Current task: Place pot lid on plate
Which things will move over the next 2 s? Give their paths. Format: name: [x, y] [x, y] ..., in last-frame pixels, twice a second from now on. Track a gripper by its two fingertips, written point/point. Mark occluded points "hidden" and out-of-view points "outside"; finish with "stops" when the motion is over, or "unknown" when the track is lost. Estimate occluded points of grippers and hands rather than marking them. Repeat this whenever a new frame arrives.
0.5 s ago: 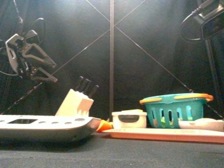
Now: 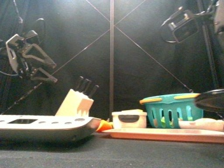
black pot lid: [222, 101] [185, 114] [174, 124] [174, 126] [174, 129]
robot's right gripper: outside [174, 91]/[184, 96] [165, 105]/[174, 106] [161, 107]/[173, 107] [152, 102]/[163, 103]

